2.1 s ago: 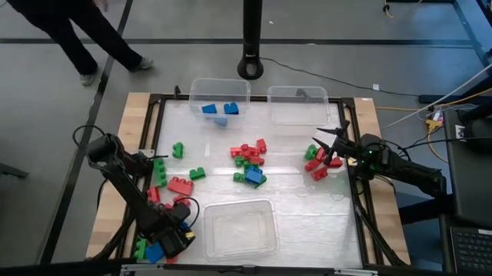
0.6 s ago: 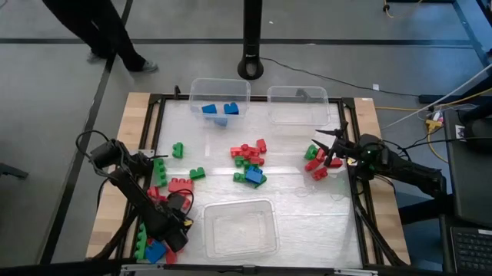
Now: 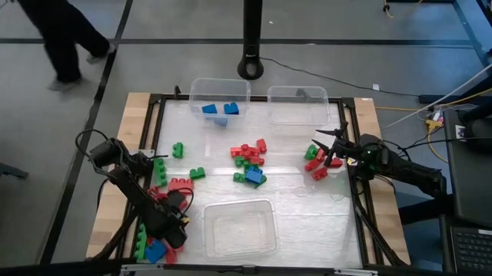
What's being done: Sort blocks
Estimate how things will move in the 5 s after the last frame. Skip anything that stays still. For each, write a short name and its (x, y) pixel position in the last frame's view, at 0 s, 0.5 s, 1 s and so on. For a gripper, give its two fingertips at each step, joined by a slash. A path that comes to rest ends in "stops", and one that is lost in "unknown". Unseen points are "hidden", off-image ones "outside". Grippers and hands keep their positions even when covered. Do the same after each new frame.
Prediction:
small blue block: hidden hidden (187, 175) (204, 126) (212, 89) (210, 82) (217, 96) (219, 103) stops
robot's left gripper: (169, 204)/(170, 205) (167, 203)/(168, 203) (188, 171)/(188, 171) (209, 117)/(209, 117) (210, 87)/(210, 87) (208, 78)/(210, 80) (204, 81)/(214, 89) (212, 125)/(219, 137) (200, 182)/(206, 194) (196, 226)/(204, 239) (174, 262)/(184, 271)
robot's right gripper: (312, 140)/(315, 131) (312, 140)/(315, 131) (312, 140)/(315, 131) (312, 140)/(315, 131) (313, 138)/(317, 129) (313, 137)/(317, 128) (313, 137)/(317, 128) (312, 139)/(316, 130) (311, 146)/(313, 136) (311, 151)/(312, 141) (311, 152)/(312, 142)

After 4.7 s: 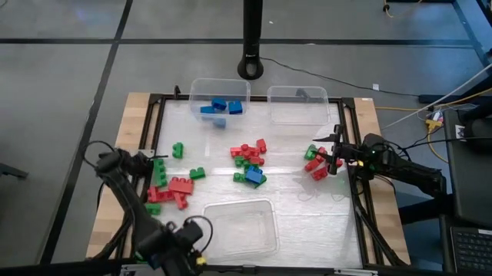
blue block: hidden hidden hidden hidden hidden hidden (180, 213) (213, 155) (227, 105) (223, 92) (222, 97)
robot's left gripper: (189, 246)/(197, 256) (164, 264)/(175, 272) (158, 254)/(169, 260) (154, 247)/(165, 253) (155, 243)/(161, 247) (155, 236)/(155, 237) (184, 209)/(184, 209) (213, 151)/(213, 151) (227, 104)/(227, 105) (220, 85)/(222, 87) (216, 86)/(222, 94)

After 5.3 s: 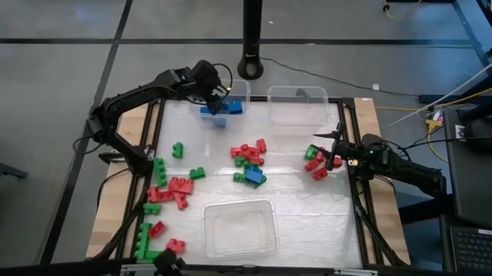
robot's left gripper: (211, 90)/(217, 98) (230, 106)/(234, 115) (236, 110)/(240, 120) (242, 118)/(245, 128) (253, 160)/(252, 171) (254, 169)/(252, 180) (255, 173)/(252, 183) (253, 167)/(251, 177) (252, 171)/(251, 172) (252, 170)/(252, 171) (245, 167)/(247, 176)

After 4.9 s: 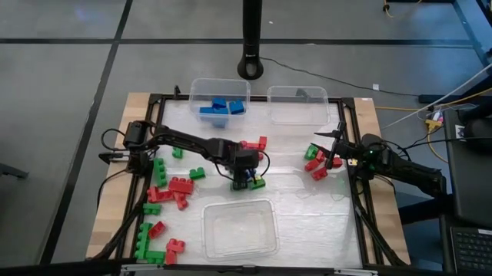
blue block: (248, 172) (250, 173) (254, 175) (262, 170) (264, 166) (268, 162) (272, 158) stops
robot's left gripper: (245, 167)/(246, 175) (247, 167)/(249, 177) (254, 169)/(255, 178) (270, 164)/(270, 173) (258, 163)/(259, 173) (260, 161)/(261, 170) (264, 160)/(265, 169) stops
robot's right gripper: (311, 143)/(314, 134) (311, 143)/(314, 134) (311, 143)/(314, 134) (309, 146)/(311, 136) (301, 153)/(302, 144) (290, 164)/(289, 149) (282, 163)/(281, 149) (278, 162)/(277, 149) (277, 172)/(274, 158) stops

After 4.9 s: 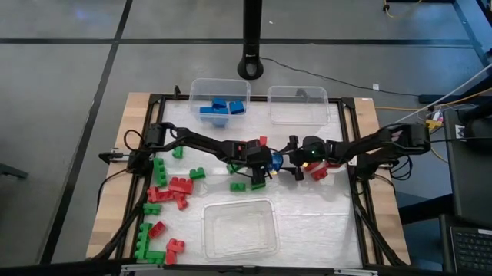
blue block: (274, 161) (274, 160) (274, 160) (275, 159) (276, 158) (271, 150) (266, 141) (249, 121) (234, 104) stops
robot's left gripper: (266, 159)/(267, 168) (266, 159)/(267, 168) (266, 159)/(267, 168) (268, 158)/(269, 167) (268, 158)/(269, 167) (261, 148)/(263, 158) (236, 135)/(238, 146) (216, 134)/(219, 144) (210, 135)/(214, 144) stops
robot's right gripper: (278, 168)/(276, 154) (275, 169)/(273, 155) (274, 168)/(273, 154) (275, 167)/(275, 150) (274, 165)/(275, 148) (274, 163)/(274, 151) (270, 154)/(271, 140) (246, 121)/(248, 105) (231, 112)/(232, 96) (234, 108)/(235, 92) (242, 110)/(243, 92)

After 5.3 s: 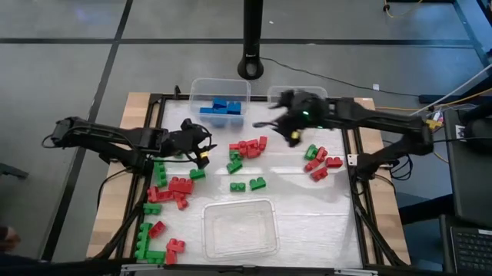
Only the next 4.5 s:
red block: (312, 165) (312, 165) (312, 165) (312, 165) (312, 165) (311, 166) (311, 166) hidden hidden (268, 175)
robot's left gripper: (213, 136)/(217, 145) (221, 142)/(225, 151) (222, 142)/(226, 151) (222, 141)/(226, 151) (222, 141)/(226, 151) (222, 141)/(226, 151) (222, 141)/(226, 151) (222, 141)/(226, 151) (222, 141)/(226, 151) (224, 153)/(227, 164)
robot's right gripper: (274, 130)/(271, 110) (310, 169)/(307, 151) (315, 178)/(313, 162) (313, 172)/(315, 159) (312, 170)/(314, 159) (302, 172)/(302, 161) (310, 172)/(308, 160) (312, 172)/(310, 161) (304, 166)/(302, 160) (271, 175)/(268, 167)

